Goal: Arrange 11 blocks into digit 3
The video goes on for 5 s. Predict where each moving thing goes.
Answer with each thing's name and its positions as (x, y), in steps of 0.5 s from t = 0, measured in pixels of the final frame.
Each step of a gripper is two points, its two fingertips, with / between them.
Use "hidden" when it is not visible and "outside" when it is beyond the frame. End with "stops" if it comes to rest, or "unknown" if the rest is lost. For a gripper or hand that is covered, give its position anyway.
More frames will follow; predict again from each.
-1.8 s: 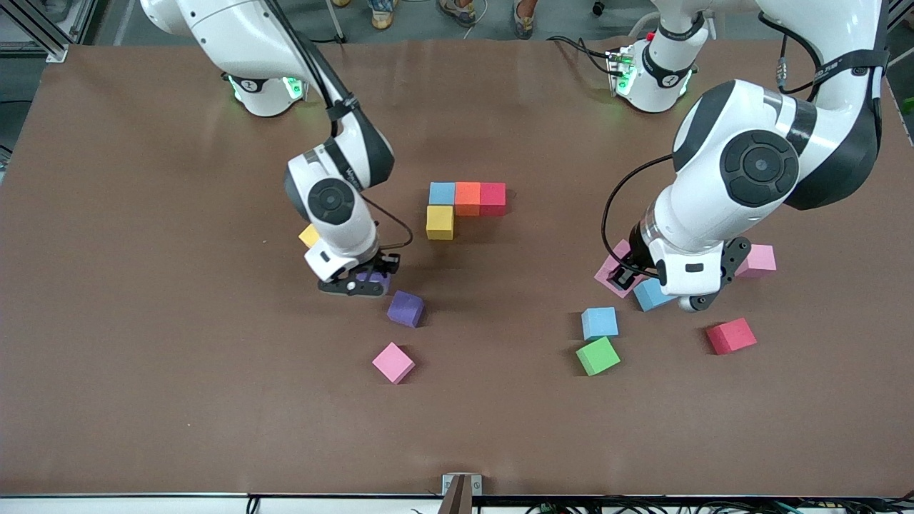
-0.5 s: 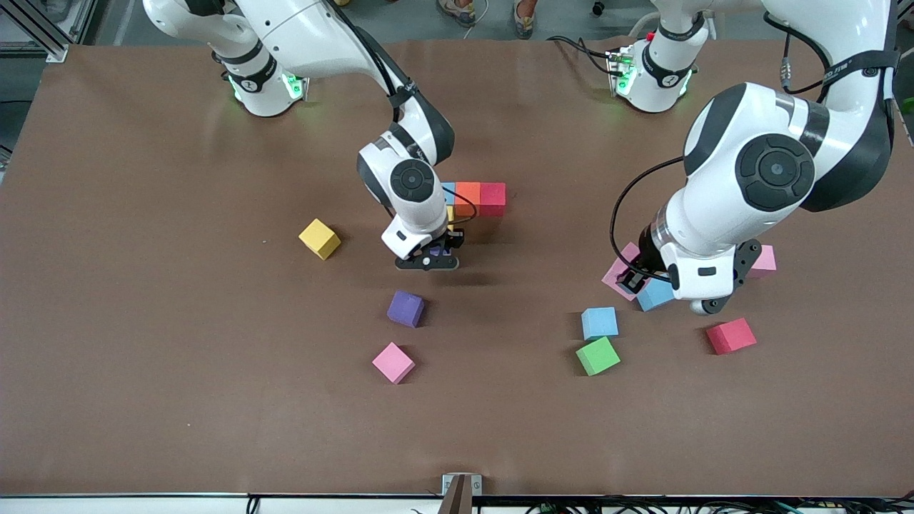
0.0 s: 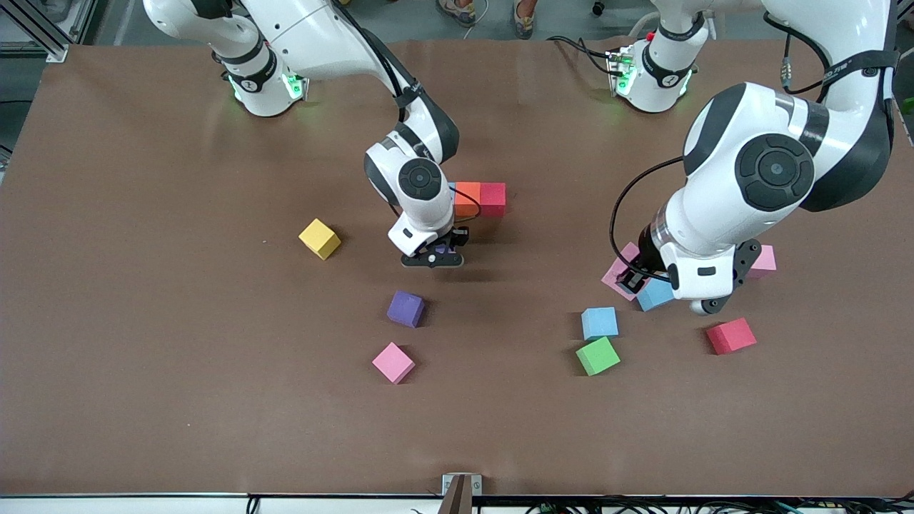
pink cube: (628, 271) (628, 271) (628, 271) (628, 271) (628, 271) (628, 271) (628, 271) (614, 265) (594, 259) (568, 262) (531, 265)
robot's left gripper: (623, 281)/(640, 259) (623, 281)/(640, 259) (622, 281)/(639, 259) (622, 281)/(639, 259) (622, 281)/(639, 259) (622, 281)/(639, 259) (622, 280)/(638, 259) (617, 278)/(633, 257) (587, 265)/(602, 243) (565, 275)/(576, 253) (527, 276)/(528, 254)
robot's right gripper: (430, 247)/(451, 247) (431, 246)/(452, 246) (429, 247)/(450, 247) (427, 248)/(447, 249) (427, 247)/(448, 248) (428, 246)/(448, 247) (429, 244)/(449, 245) (428, 244)/(449, 245) (427, 244)/(449, 244) (417, 241)/(453, 242) (410, 250)/(448, 253)

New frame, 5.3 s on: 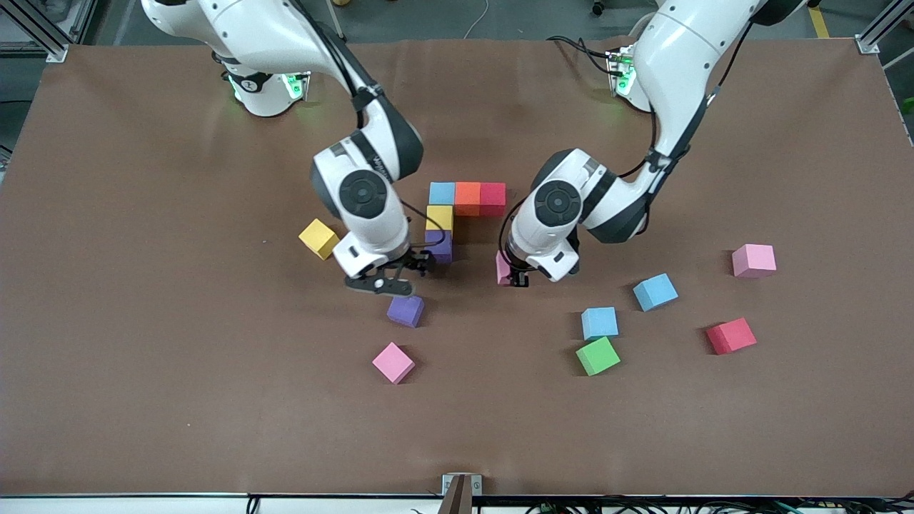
pink cube: (513, 267) (499, 260) (488, 256) (479, 251) (475, 248) (472, 246) stops
robot's left gripper: (512, 277)/(511, 255) (498, 269)/(497, 248) (490, 266)/(489, 245) (477, 259)/(477, 239) (474, 256)/(474, 236) (471, 254)/(472, 234) (469, 253)/(471, 234) (465, 257)/(467, 238) (465, 258)/(466, 239) (465, 263)/(467, 232) (463, 269)/(465, 233)
robot's right gripper: (382, 266)/(422, 272) (328, 288)/(366, 300) (318, 295)/(356, 308) (344, 298)/(382, 310) (376, 298)/(413, 310) (389, 299)/(425, 311) (395, 304)/(418, 312) (390, 306)/(417, 315) (393, 309)/(415, 316) stops

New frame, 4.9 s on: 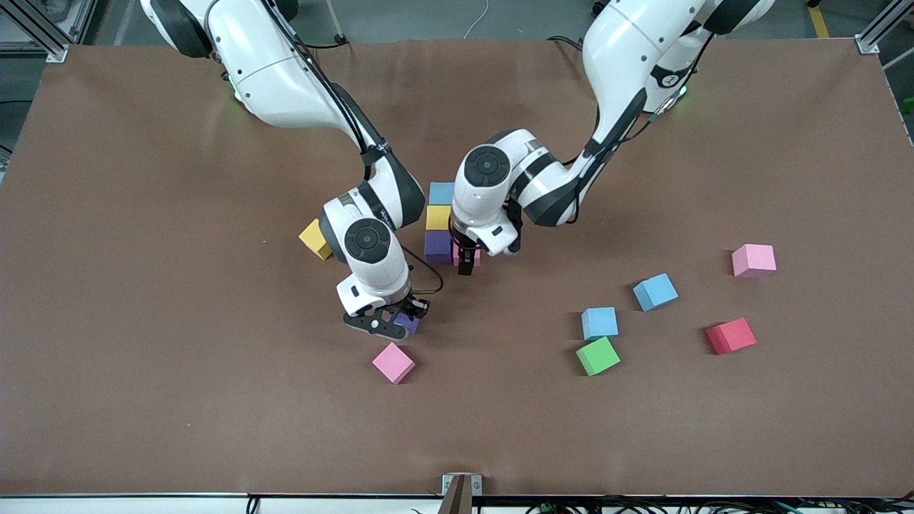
purple cube: (404, 317) (422, 304) (431, 289) (430, 280) (435, 275) stops
light blue cube: (600, 324) (600, 324) (600, 324) (600, 324) (600, 324) (600, 324) (600, 324) (599, 324) (596, 327) (577, 324) (553, 307)
robot's left gripper: (462, 268)/(464, 233) (494, 288)/(501, 249) (554, 322)/(566, 283) (606, 328)/(629, 293) (618, 319)/(656, 304) (597, 315)/(635, 301) (584, 319)/(621, 306) (585, 326)/(623, 319) (586, 326)/(609, 321) (570, 328)/(589, 317) (543, 311)/(554, 293)
robot's right gripper: (394, 312)/(411, 317) (410, 305)/(428, 305) (422, 288)/(439, 288) (419, 281)/(436, 282) (426, 276)/(444, 277) (429, 273)/(446, 273) (427, 269)/(444, 270) (426, 268)/(444, 269) (427, 269)/(444, 269) (424, 268)/(447, 269) (416, 267)/(453, 268)

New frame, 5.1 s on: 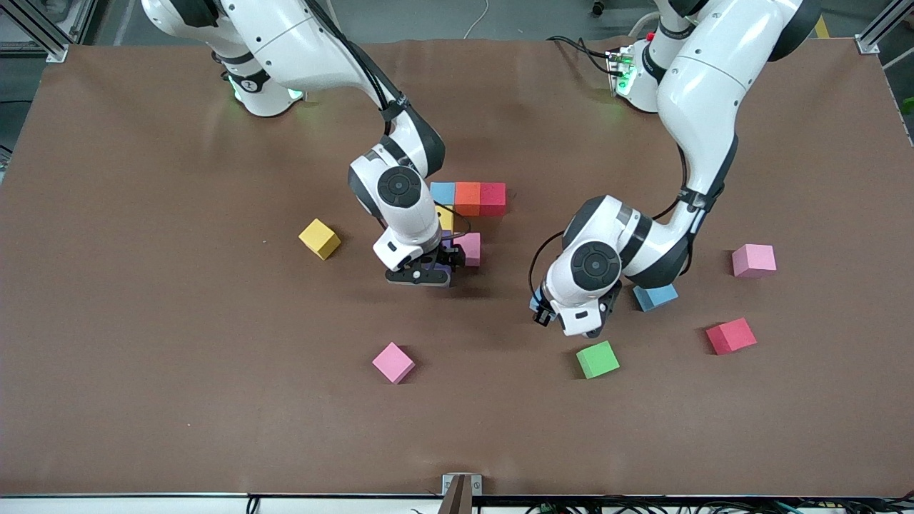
yellow cube: (320, 238) (320, 238) (320, 238) (320, 238) (320, 238) (320, 238) (320, 238) (320, 238) (320, 238) (322, 241) (332, 255)
light blue cube: (548, 303) (533, 290) (528, 285) (515, 275) (511, 267) (501, 252) (498, 250) stops
robot's left gripper: (541, 309)/(550, 290) (527, 298)/(530, 277) (525, 296)/(524, 274) (512, 287)/(509, 266) (509, 281)/(506, 261) (499, 266)/(497, 246) (498, 263)/(496, 243) stops
robot's right gripper: (415, 268)/(452, 269) (386, 280)/(426, 281) (312, 300)/(351, 310) (268, 283)/(304, 299) (294, 243)/(323, 262) (300, 230)/(330, 249) (301, 225)/(330, 244) (302, 226)/(330, 244) (301, 225)/(329, 244) (305, 229)/(329, 246) (320, 242)/(337, 252)

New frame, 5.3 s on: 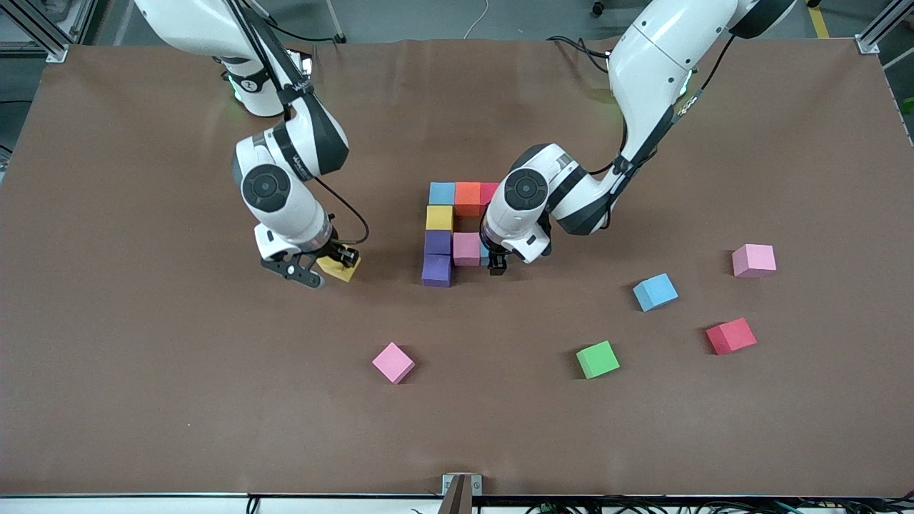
yellow cube: (338, 263) (378, 291) (399, 298) (413, 300) (424, 303) (431, 303) (434, 300) stops
robot's left gripper: (491, 266)/(489, 235) (491, 274)/(489, 238) (529, 308)/(534, 268) (579, 328)/(598, 291) (608, 337)/(638, 309) (620, 343)/(657, 324) (627, 343)/(666, 328) (628, 343)/(669, 330) (622, 349)/(663, 338) (614, 364)/(652, 351) (592, 370)/(626, 352)
robot's right gripper: (327, 255)/(348, 264) (363, 285)/(386, 290) (386, 293)/(410, 296) (401, 297)/(424, 299) (410, 300)/(434, 301) (419, 304)/(442, 305) (420, 303)/(443, 304) (424, 295)/(447, 295) stops

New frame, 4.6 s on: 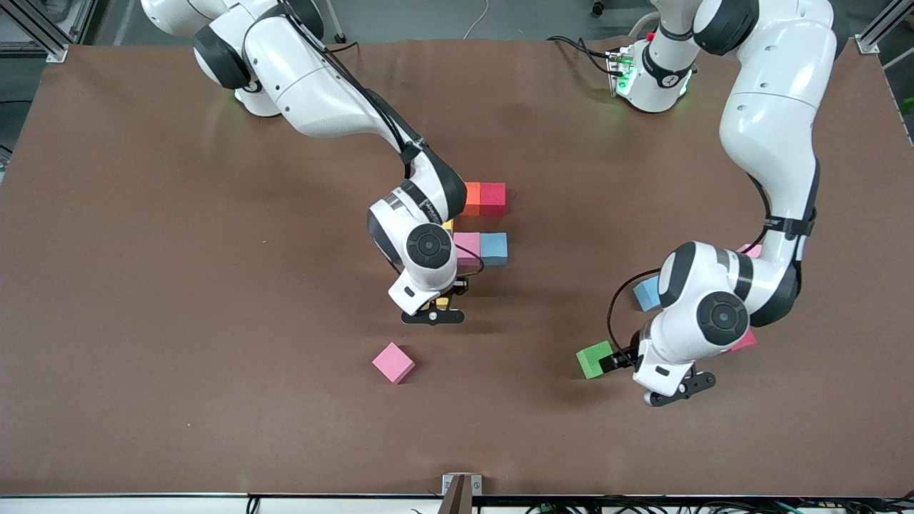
green cube: (598, 360) (598, 360) (598, 360) (588, 358) (573, 347) (550, 329) (524, 314) (528, 316) (530, 314) (529, 310) (521, 306)
robot's left gripper: (608, 366)/(645, 352) (592, 371)/(626, 352) (587, 372)/(619, 355) (582, 370)/(601, 356) (570, 360)/(586, 343) (548, 343)/(561, 321) (523, 327)/(534, 305) (528, 327)/(537, 305) (530, 326)/(539, 303) (531, 324)/(536, 301) (523, 320)/(526, 297)
robot's right gripper: (425, 294)/(447, 294) (417, 294)/(454, 294) (416, 296)/(454, 296) (362, 313)/(405, 318) (280, 315)/(326, 317) (148, 293)/(200, 289) (109, 260)/(163, 258) (89, 243)/(144, 243) (90, 224)/(145, 227) (85, 234)/(141, 234) (75, 240)/(132, 240)

